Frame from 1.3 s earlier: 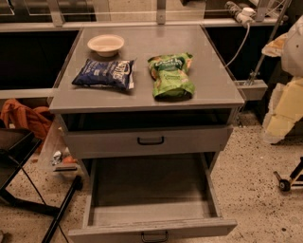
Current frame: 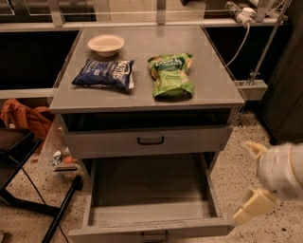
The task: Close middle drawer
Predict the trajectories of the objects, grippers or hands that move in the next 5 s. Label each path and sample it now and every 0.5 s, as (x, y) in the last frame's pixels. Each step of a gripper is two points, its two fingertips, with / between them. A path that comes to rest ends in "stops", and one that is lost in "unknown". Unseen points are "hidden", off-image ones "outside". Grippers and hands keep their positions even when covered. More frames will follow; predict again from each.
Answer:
grey drawer with black handle: (151, 198) (151, 198) (151, 198) (151, 198) (151, 198) (151, 198) (151, 198) (151, 198) (151, 196) (150, 181) (148, 162)
robot gripper: (247, 144)/(233, 221) (245, 164)/(232, 232) (242, 185)/(232, 241) (245, 194)/(232, 241) (247, 205)/(233, 241) (238, 219)/(225, 241) (217, 233)/(209, 241) (199, 235)/(196, 241) (189, 231)/(187, 236) (195, 206)/(188, 221) (209, 175)/(188, 209)

